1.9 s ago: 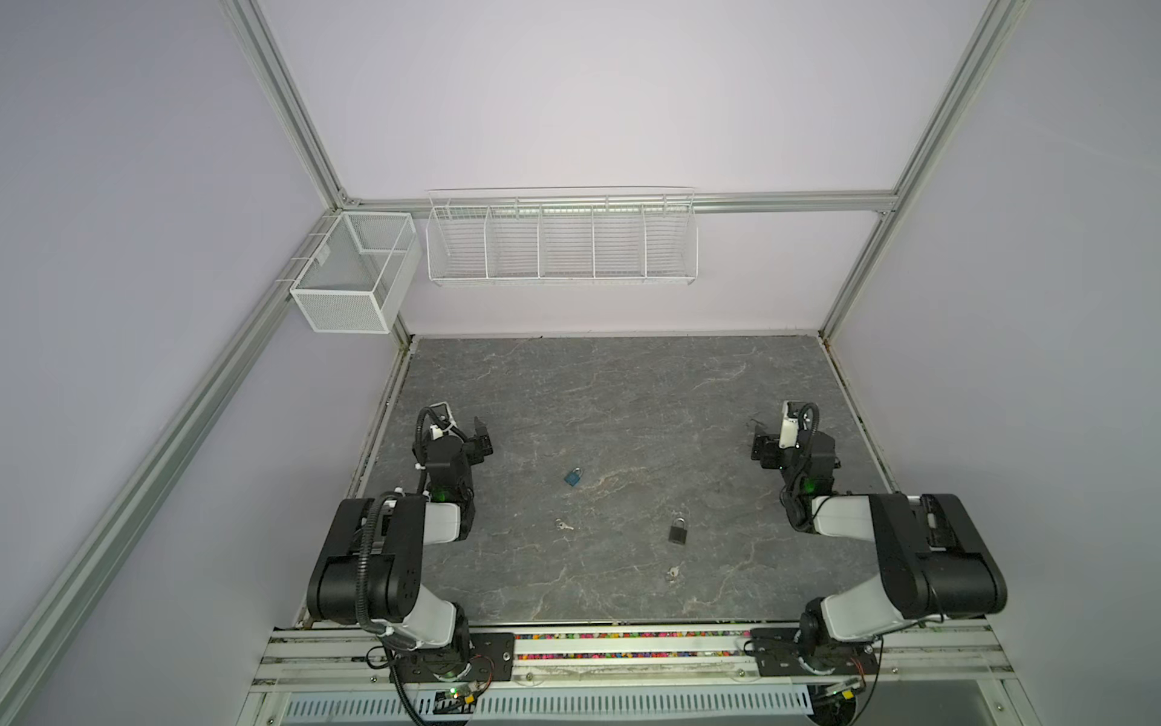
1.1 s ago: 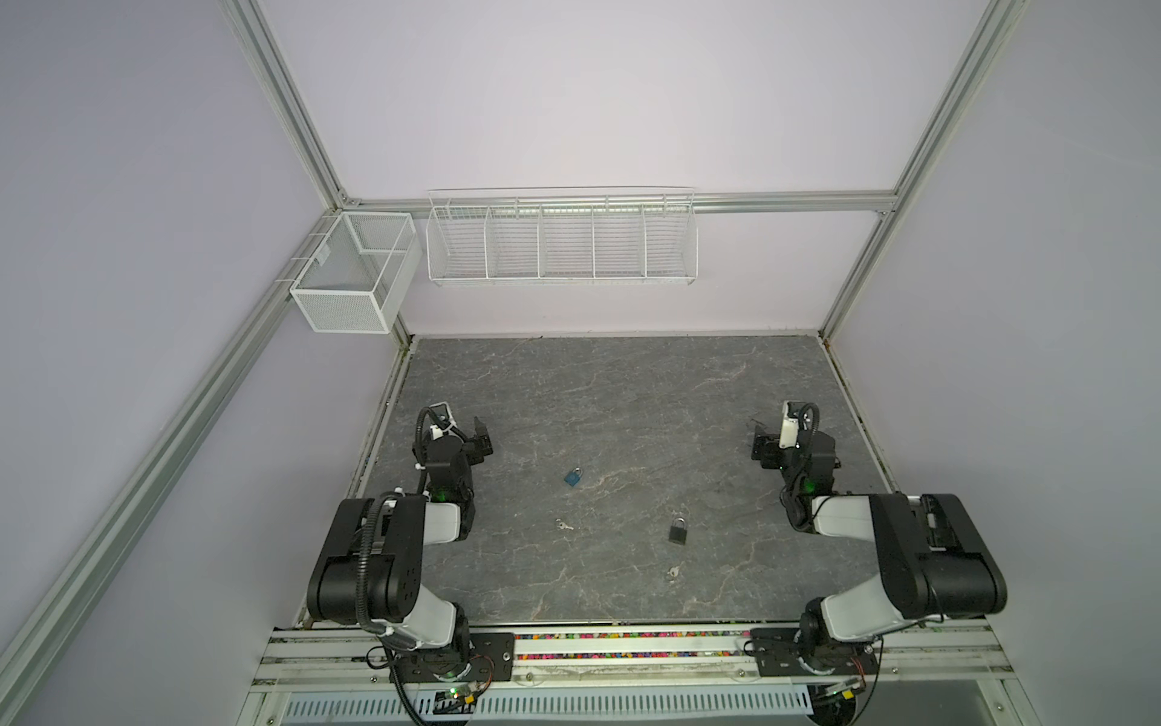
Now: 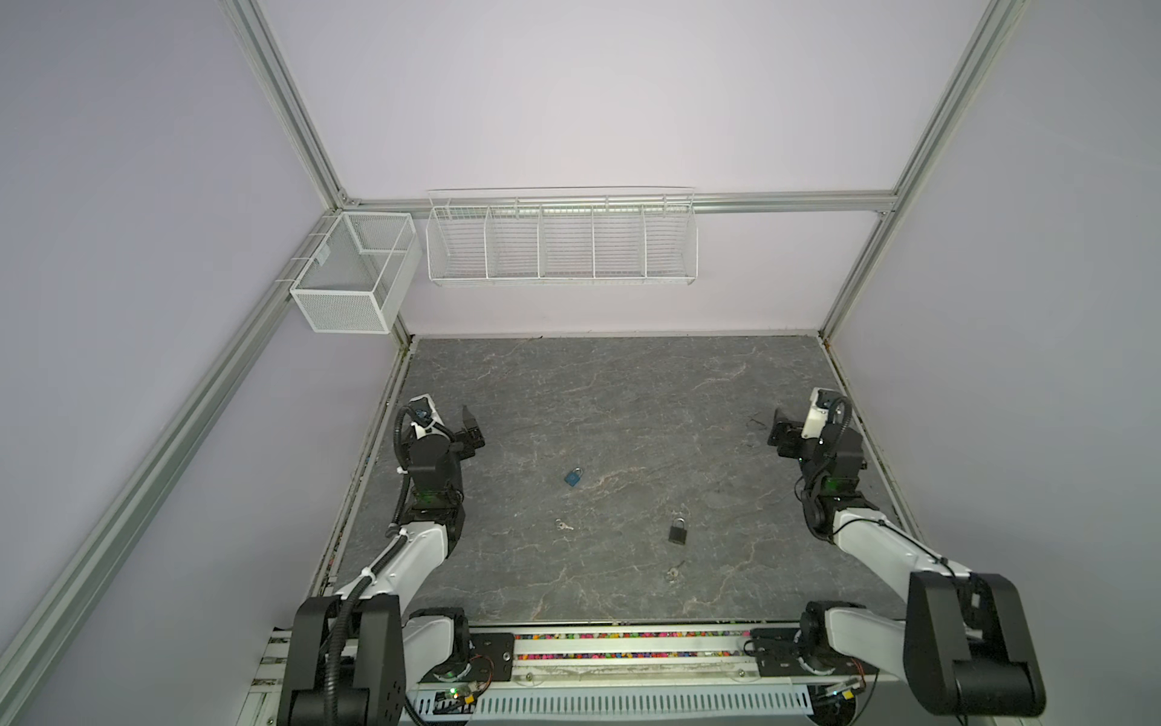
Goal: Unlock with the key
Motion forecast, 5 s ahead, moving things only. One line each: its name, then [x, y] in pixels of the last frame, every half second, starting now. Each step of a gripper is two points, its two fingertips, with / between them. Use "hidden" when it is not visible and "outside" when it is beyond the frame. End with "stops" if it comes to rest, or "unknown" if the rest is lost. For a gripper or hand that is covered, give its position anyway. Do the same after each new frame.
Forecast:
robot's left gripper: [416, 425]/[465, 410] [410, 435]/[453, 406] [466, 441]/[507, 421] [514, 458]/[555, 448] [540, 481]/[583, 477] [540, 485]/[583, 479] [540, 487]/[583, 481] [528, 490]/[573, 482] [538, 491]/[581, 482] [556, 495]/[599, 488] [558, 495]/[600, 487]
robot's right gripper: [777, 411]/[819, 417] [797, 421]/[832, 445] [748, 437]/[785, 453] [682, 497]/[720, 499] [660, 566]/[700, 560] [649, 576]/[689, 570] [646, 577]/[686, 570] [618, 566]/[657, 555] [642, 565]/[685, 554] [660, 583]/[692, 573] [659, 585]/[681, 577]

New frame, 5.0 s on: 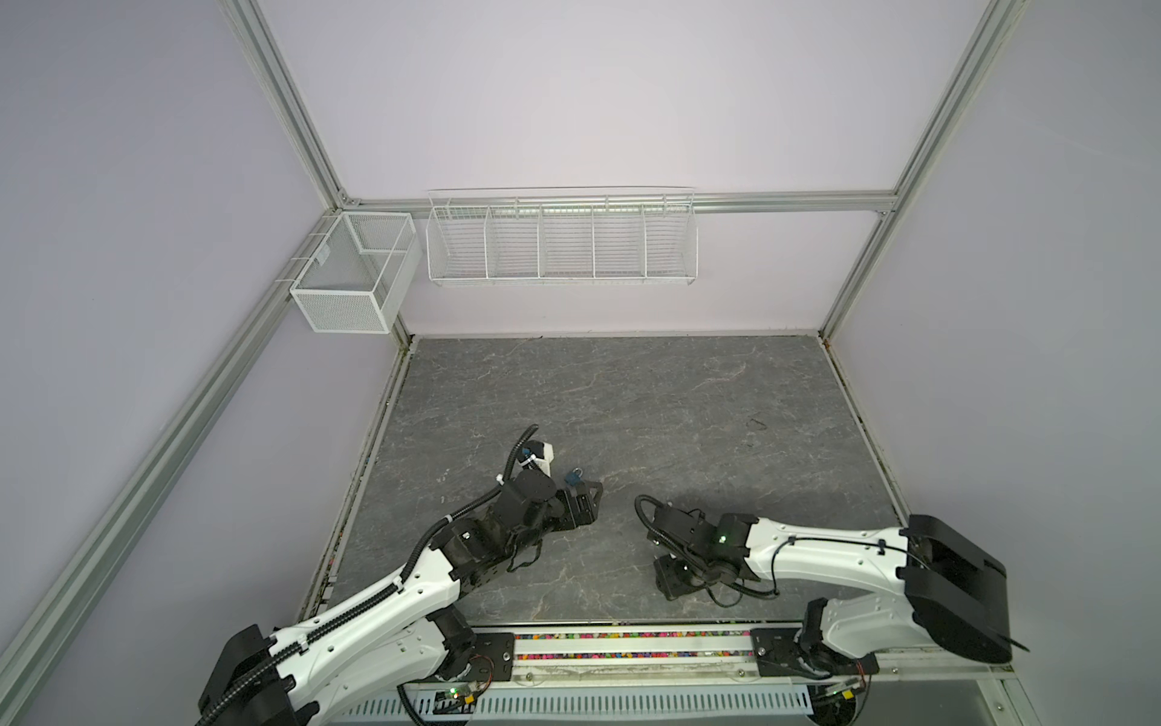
small silver keys: hidden hidden hidden hidden hidden hidden [613, 446] [596, 435] stops
robot's left gripper: [558, 495]/[600, 487] [557, 495]/[599, 487] [557, 495]/[599, 487] [557, 495]/[599, 487] [561, 495]/[601, 484] [577, 482]/[611, 466] [587, 449]/[606, 422] [598, 432]/[605, 400] [595, 424]/[598, 396] [592, 420]/[593, 402] [591, 414]/[592, 407]
robot's right gripper: [659, 585]/[681, 577] [659, 580]/[675, 575] [662, 577]/[671, 574] [665, 572]/[667, 571] [664, 555]/[666, 554] [657, 521]/[659, 520] [621, 455]/[623, 454] [592, 437]/[594, 436] [590, 438]/[592, 437] [600, 439]/[601, 438] [602, 438]/[603, 437]

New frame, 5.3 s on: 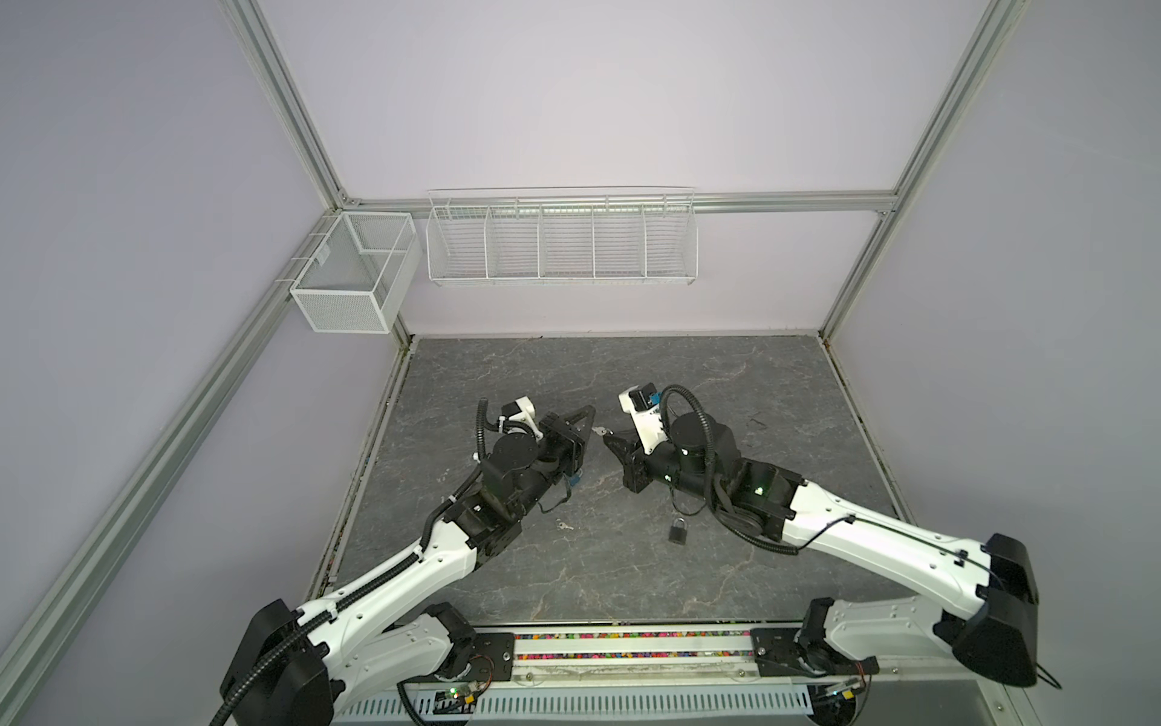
small silver keys: [600, 430] [602, 425] [624, 412] [629, 410] [629, 410] [629, 410] [629, 410] [629, 410] [631, 410] [653, 406] [689, 418]
robot's left gripper: [592, 411]/[592, 409] [595, 400]/[595, 399] [630, 386]/[631, 386] [641, 383]/[642, 383] [641, 383]/[642, 384] [641, 384]/[642, 385] [641, 384]/[642, 385] [640, 383]/[641, 384] [631, 380]/[641, 383] [601, 374]/[623, 378] [616, 447]/[650, 449]
robot's right gripper: [605, 438]/[606, 437] [611, 436]/[627, 426] [643, 418]/[652, 415] [630, 416]/[634, 414] [626, 413]/[628, 413] [626, 414]/[627, 414] [625, 416]/[627, 416] [626, 416]/[626, 416] [628, 417]/[628, 417] [648, 407]/[648, 407] [690, 429]/[692, 429]

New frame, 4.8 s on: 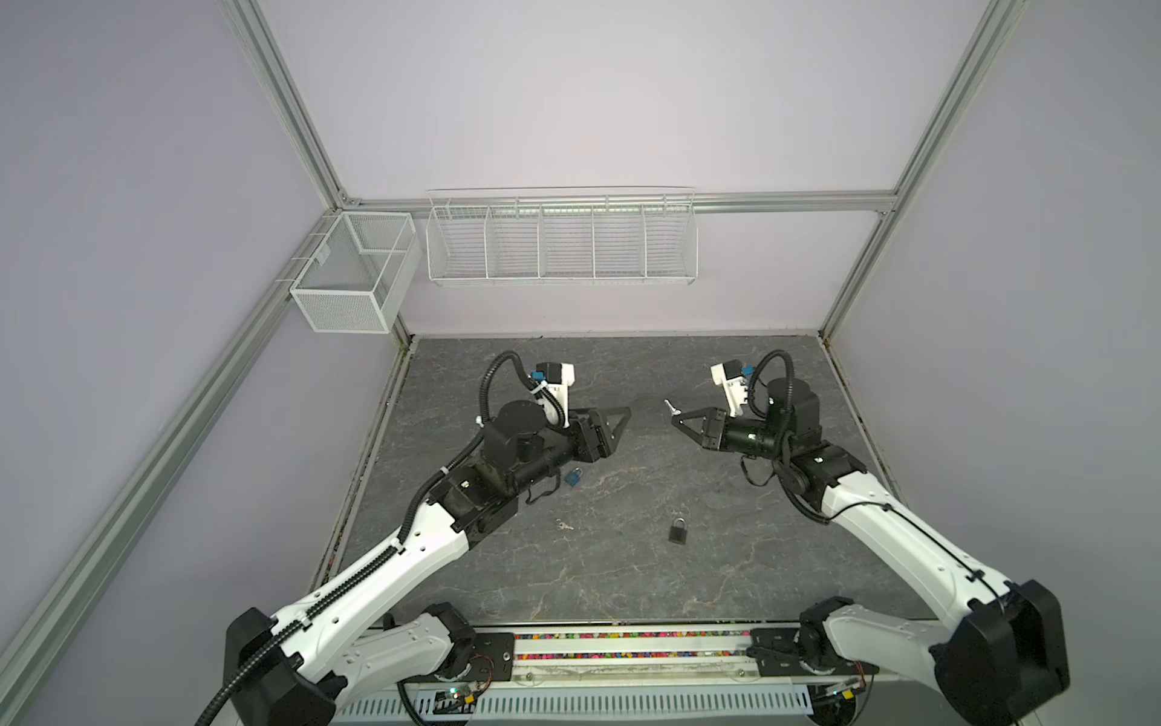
small silver keys: [671, 408] [717, 432] [727, 438] [731, 443] [731, 445] stops
robot's left gripper: [598, 411]/[628, 411] [644, 486]/[682, 495] [658, 526]/[693, 542] [667, 532]/[698, 546] [659, 529]/[686, 541] [654, 527]/[678, 537] [657, 530]/[677, 538] [658, 530]/[677, 538] [660, 531]/[676, 537] [659, 526]/[673, 531] [642, 497]/[656, 499]
robot's right gripper: [672, 420]/[673, 420] [716, 441]/[718, 442] [726, 449]/[727, 450] stops

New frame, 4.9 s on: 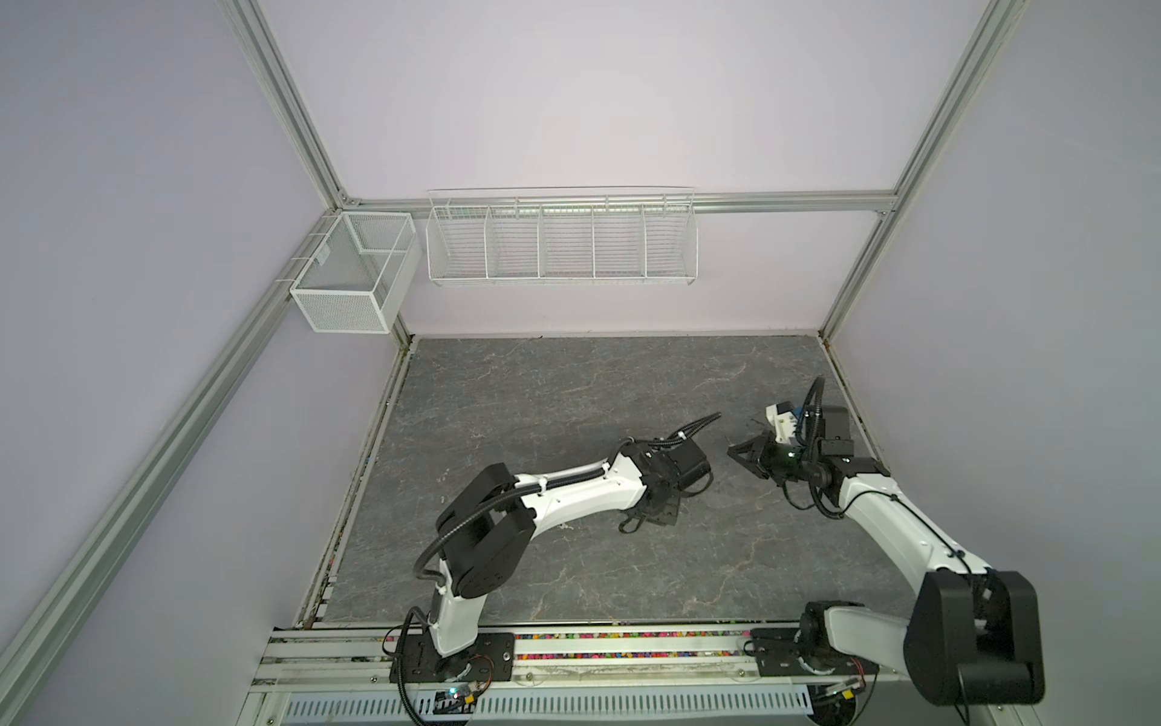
small silver keys: [729, 446] [700, 463] [661, 466] [643, 455] [637, 450] [637, 450] [635, 451] [633, 450] hidden hidden hidden
black padlock: hidden [637, 461] [637, 444] [635, 438] [635, 437] [635, 437] hidden hidden hidden hidden hidden
robot's left gripper: [644, 508]/[658, 512] [617, 463]/[632, 460] [624, 434]/[638, 429] stops
robot's right gripper: [728, 452]/[729, 453] [699, 468]/[701, 469] [659, 474]/[661, 475] [637, 461]/[639, 461] [634, 455]/[635, 455] [634, 452]/[636, 452] [632, 450]/[634, 451] stops

